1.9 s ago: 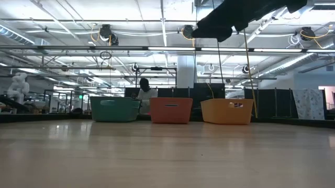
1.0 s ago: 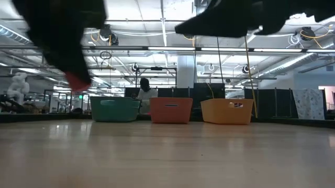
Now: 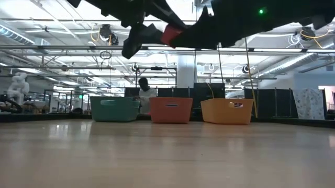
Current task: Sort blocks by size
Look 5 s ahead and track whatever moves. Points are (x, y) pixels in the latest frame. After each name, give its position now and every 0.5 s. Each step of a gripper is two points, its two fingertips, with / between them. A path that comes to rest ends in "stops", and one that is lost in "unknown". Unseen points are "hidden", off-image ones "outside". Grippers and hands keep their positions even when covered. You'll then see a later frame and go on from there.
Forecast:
red block: (172, 36) (176, 31) (176, 31) (176, 32) (184, 40) (196, 51) (216, 77) (224, 91) hidden hidden hidden
robot's left gripper: (178, 44)/(184, 31) (183, 37)/(189, 22) (182, 39)/(188, 25) (178, 48)/(188, 28) (175, 27)/(184, 5) (147, 28)/(155, 17) (140, 54)/(148, 49) (144, 51)/(152, 48) (144, 50)/(152, 47) (143, 54)/(152, 52) (144, 58)/(153, 57)
robot's right gripper: (173, 46)/(181, 43) (171, 42)/(177, 41) (170, 40)/(175, 40) (171, 42)/(175, 42) (176, 45)/(178, 46) (189, 54)/(191, 56) (218, 82)/(220, 82) (227, 99)/(229, 99) (230, 109)/(233, 108) (221, 99)/(224, 100) (213, 63)/(214, 65)

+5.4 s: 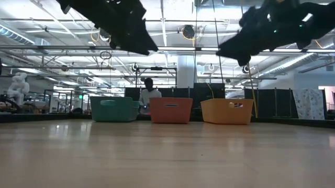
robot's left gripper: (149, 54)/(157, 50) (158, 37)/(166, 27) (158, 19)/(163, 6) outside (138, 12)/(138, 12) (125, 26)/(125, 26) (112, 44)/(112, 44) (108, 43)/(108, 43) (113, 31)/(113, 31) (100, 33)/(100, 33) (93, 40)/(93, 40)
robot's right gripper: (217, 49)/(216, 54) (223, 16)/(217, 25) outside outside outside (277, 6)/(277, 6) (283, 6)/(283, 6) (272, 27)/(272, 27) (273, 4)/(273, 4) (270, 19)/(270, 19) (270, 20)/(270, 20)

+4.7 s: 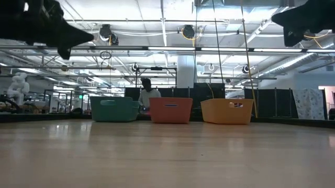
robot's left gripper: (95, 37)/(95, 37) (92, 39)/(92, 39) (88, 47)/(88, 47) (84, 54)/(84, 54) (86, 49)/(86, 49) (86, 46)/(86, 46) (87, 46)/(87, 46) (88, 52)/(88, 52) stops
robot's right gripper: (273, 18)/(273, 18) (266, 25)/(266, 25) (258, 36)/(258, 36) (260, 39)/(260, 39) (266, 37)/(266, 37) (265, 46)/(265, 46) (264, 49)/(264, 49) stops

